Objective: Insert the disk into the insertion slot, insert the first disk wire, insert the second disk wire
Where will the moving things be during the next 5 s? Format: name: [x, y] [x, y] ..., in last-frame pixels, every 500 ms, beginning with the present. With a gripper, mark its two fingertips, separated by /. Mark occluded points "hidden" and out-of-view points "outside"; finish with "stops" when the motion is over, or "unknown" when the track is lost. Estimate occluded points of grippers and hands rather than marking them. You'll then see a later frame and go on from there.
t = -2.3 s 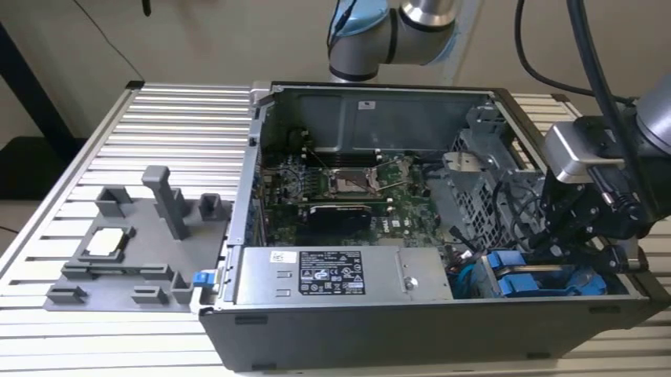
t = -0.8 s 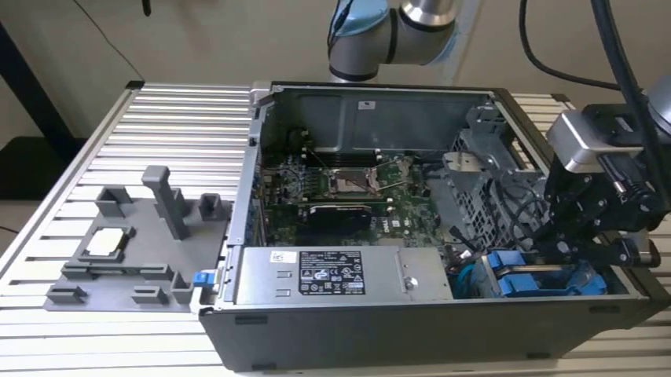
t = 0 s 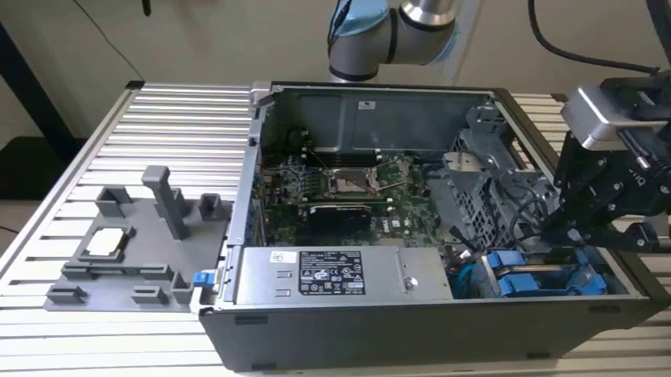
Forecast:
black disk cable: [499, 201] [472, 191] stops
gripper: [551, 228]/[558, 240] [560, 216]/[567, 229] [550, 212]/[557, 224] [534, 203]/[540, 214] [515, 192]/[520, 203] [503, 185]/[508, 196] [505, 186]/[510, 197] [503, 188]/[508, 198] [499, 186]/[506, 200] [492, 185]/[503, 205] [489, 187]/[500, 207]

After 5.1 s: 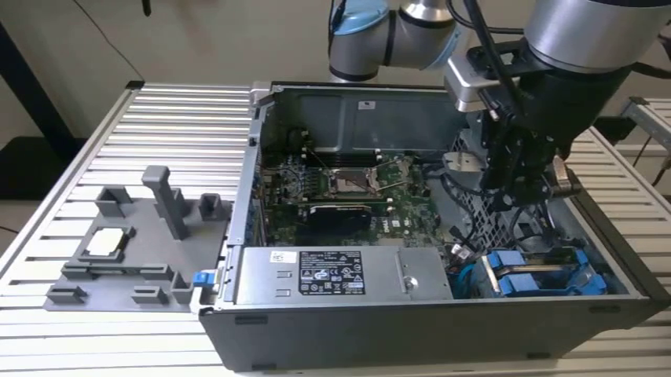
black disk cable: [472, 192] [474, 193] [476, 195] [479, 197] [484, 199] [490, 201] [495, 203] [497, 206] stops
gripper: [489, 187]/[500, 207] [493, 194]/[499, 205] [495, 197]/[500, 205] [503, 212]/[505, 217] [512, 224]/[515, 229] [523, 232]/[526, 237] [535, 239]/[538, 244] [540, 240]/[543, 245] [540, 243]/[543, 248] stops

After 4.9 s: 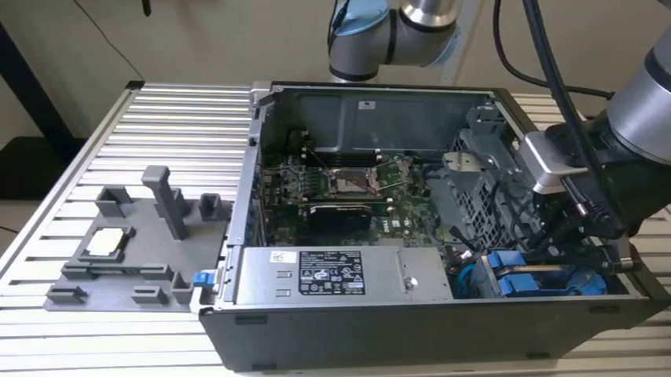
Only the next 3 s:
gripper: [540, 247]/[543, 252] [538, 250]/[541, 255] [537, 251]/[541, 257] [536, 248]/[542, 259] [536, 246]/[542, 257] [538, 242]/[545, 254] [547, 232]/[553, 243]

